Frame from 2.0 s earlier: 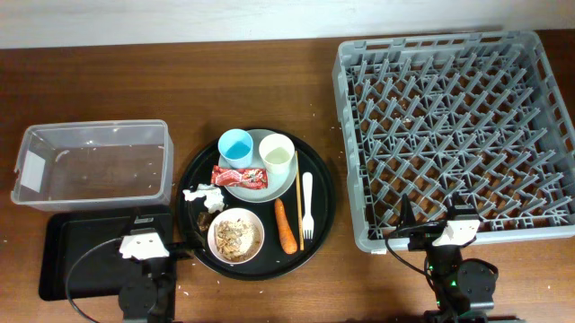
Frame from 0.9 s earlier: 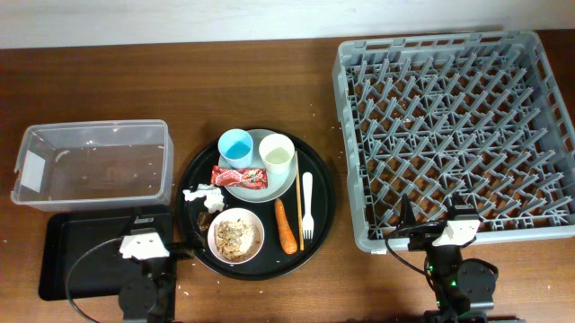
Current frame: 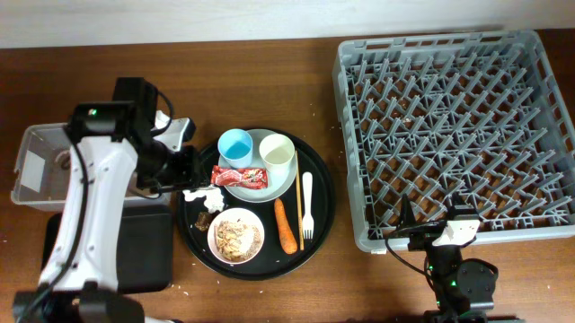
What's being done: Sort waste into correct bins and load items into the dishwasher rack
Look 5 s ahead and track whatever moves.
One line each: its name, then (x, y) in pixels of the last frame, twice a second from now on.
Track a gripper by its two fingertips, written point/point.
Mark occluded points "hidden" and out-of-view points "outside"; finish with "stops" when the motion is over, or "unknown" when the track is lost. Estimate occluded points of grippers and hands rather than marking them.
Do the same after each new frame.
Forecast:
crumpled white napkin: (205, 196) (205, 196) (205, 196) (205, 196) (205, 196) (206, 198) (209, 200) hidden hidden (93, 195) (93, 195)
red snack wrapper: (239, 178) (239, 178) (239, 178) (239, 178) (239, 178) (239, 178) (239, 178) (227, 177) (234, 177) stops
robot's left gripper: (183, 187)/(210, 183) (175, 179)/(189, 170) (191, 206)/(208, 189) (192, 202)/(204, 190) (198, 201)/(209, 190) (196, 201)/(210, 189) (200, 199)/(209, 193) (194, 173)/(194, 173) (97, 180)/(108, 156) (174, 176)/(200, 157) (194, 172)/(231, 175)

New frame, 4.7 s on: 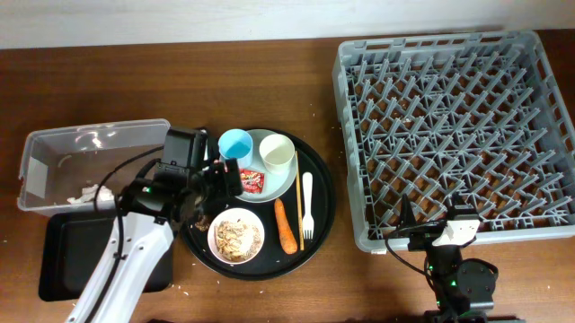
red snack wrapper: (236, 177) (237, 178) (238, 178) (240, 179) (244, 181) (245, 183) (249, 182) (254, 181) (256, 180) (256, 179) hidden
robot's left gripper: (193, 183)/(236, 175) (202, 171)/(221, 173) (206, 164)/(222, 167) (211, 170)/(224, 172) (217, 176)/(217, 176) (206, 180)/(234, 181) (222, 178)/(222, 178) (241, 178)/(260, 183) (248, 179)/(278, 190) (259, 181)/(267, 184) (250, 178)/(281, 189)

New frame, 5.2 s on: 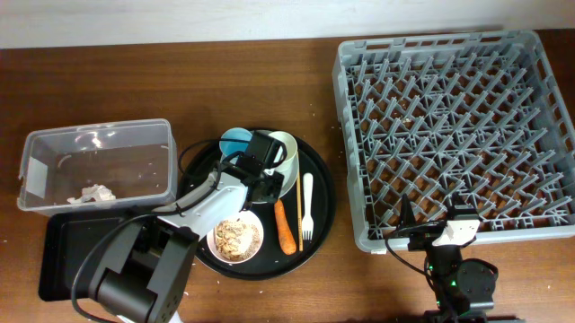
red snack wrapper: hidden hidden (130, 149) hidden (139, 170) (139, 170) (139, 170) (139, 170) (139, 170) hidden (139, 168)
pale pink bowl: (235, 235) (235, 235) (235, 235) (235, 235) (235, 235) (235, 235) (235, 235) (234, 235) (213, 229) (161, 213) (135, 230)
rice and food scraps: (235, 239) (235, 239) (235, 239) (235, 239) (235, 239) (235, 239) (235, 239) (234, 239) (212, 232) (160, 217) (131, 235)
robot's left gripper: (263, 181)/(269, 183) (259, 174)/(259, 174) (144, 137)/(144, 137) (135, 154)/(159, 150) (198, 193)/(222, 192) (258, 213)/(258, 213) (257, 223)/(269, 224) (258, 230)/(266, 230) (258, 235)/(258, 235) (201, 194)/(201, 194) (151, 209)/(151, 209)

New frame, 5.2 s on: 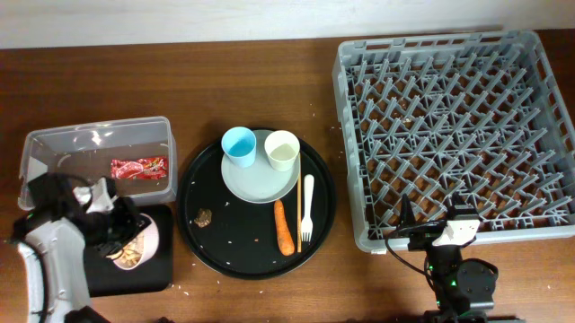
pale pink bowl: (131, 240) (123, 231) (113, 232) (109, 231) (143, 226) (190, 221) (232, 217) (245, 222) (248, 223) stops
rice and food scraps: (126, 247) (116, 240) (113, 257) (111, 263) stops
robot's left gripper: (152, 220)/(152, 220) (123, 225)/(123, 225) (112, 226)/(112, 226) (109, 222)/(109, 222) (116, 216)/(116, 216) (136, 189)/(136, 189) (264, 219)/(264, 219) (258, 224)/(275, 226) (225, 209)/(245, 210) (191, 218)/(210, 214) (191, 214)/(212, 211)

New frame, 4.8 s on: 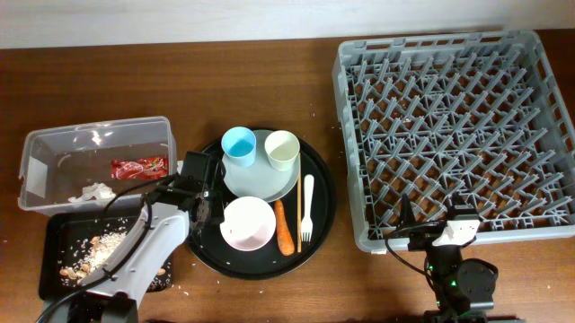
pale pink bowl: (248, 223) (252, 224) (252, 224) (252, 224) (252, 224) (243, 222) (232, 220) stops
orange carrot: (284, 228) (284, 228) (284, 228) (284, 228) (284, 228) (284, 228) (284, 228) (284, 228) (284, 228) (276, 226) (234, 219)
robot's left gripper: (192, 214)/(211, 211) (192, 218)/(215, 216) (189, 210)/(199, 209) (114, 244)/(137, 225) (212, 200)/(212, 200) (223, 214)/(223, 214) (260, 186)/(285, 184) (279, 219)/(292, 216) (276, 224)/(293, 221) (272, 232)/(289, 230) (278, 234)/(292, 231)

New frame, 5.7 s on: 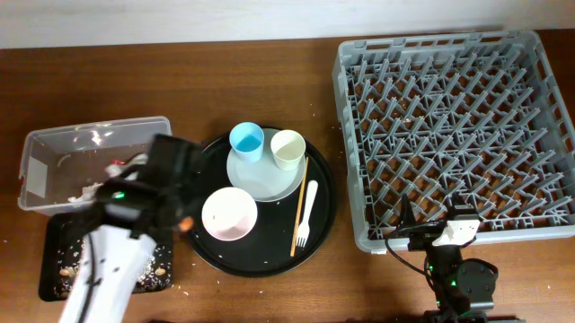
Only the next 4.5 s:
orange carrot: (172, 207) (105, 235) (115, 234) (115, 231) hidden hidden hidden hidden hidden (115, 231)
robot's left gripper: (166, 214)/(175, 207) (102, 248)/(105, 237) (113, 257)/(119, 232) (143, 205)/(145, 203) (177, 208)/(218, 191) (182, 212)/(215, 200) (179, 209)/(210, 198) (186, 224)/(188, 224) (201, 218)/(216, 214) (199, 231)/(215, 228)
robot's right gripper: (405, 196)/(451, 194) (405, 196)/(451, 194) (405, 196)/(451, 194) (405, 196)/(451, 194) (405, 196)/(451, 194) (416, 197)/(462, 196) (415, 209)/(464, 203) (413, 218)/(461, 211) stops

